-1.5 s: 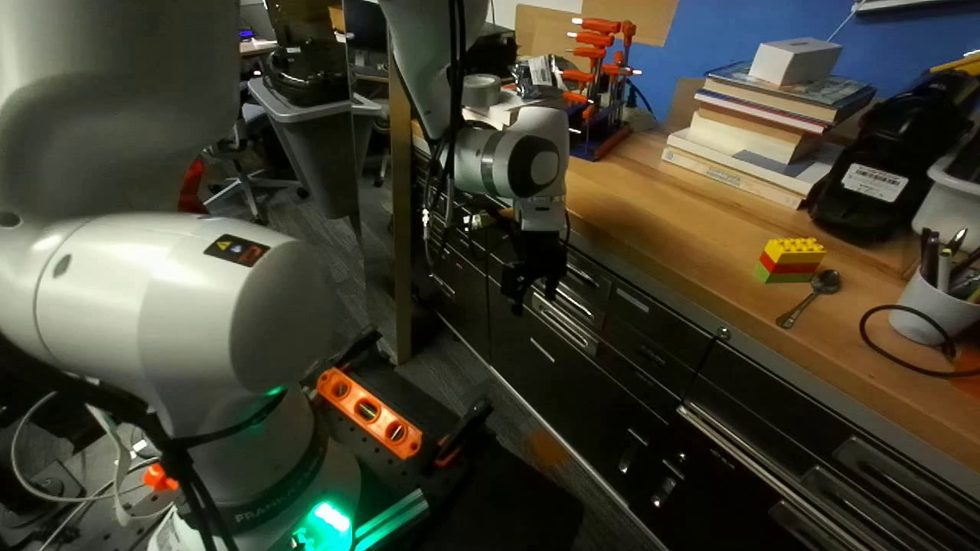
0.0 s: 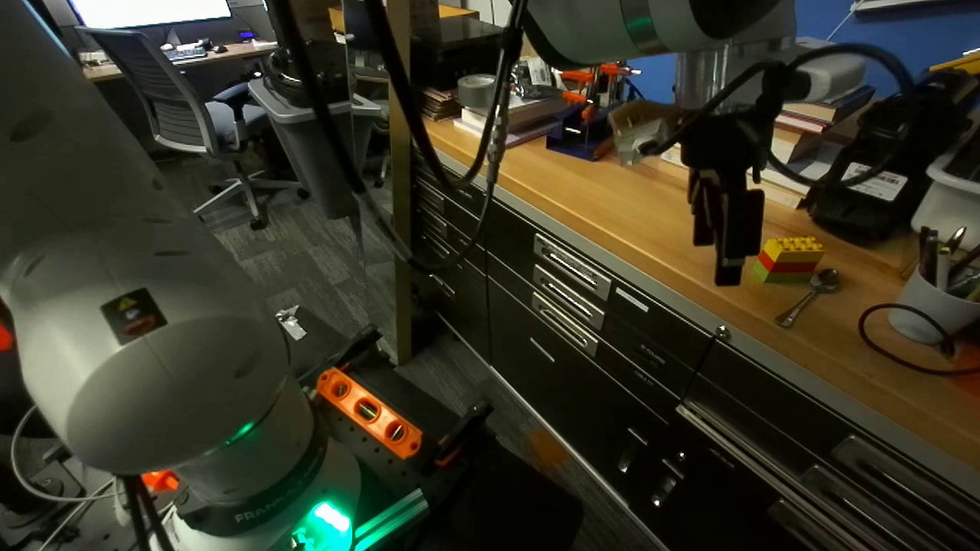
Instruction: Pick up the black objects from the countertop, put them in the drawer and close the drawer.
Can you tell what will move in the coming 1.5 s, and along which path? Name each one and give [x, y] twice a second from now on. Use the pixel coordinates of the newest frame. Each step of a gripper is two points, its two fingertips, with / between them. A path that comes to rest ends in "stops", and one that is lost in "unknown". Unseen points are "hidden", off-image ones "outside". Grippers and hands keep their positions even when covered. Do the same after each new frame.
gripper: [730, 286]/[707, 249] [671, 228]/[627, 198] [634, 220]/[567, 189] [618, 212]/[542, 183]

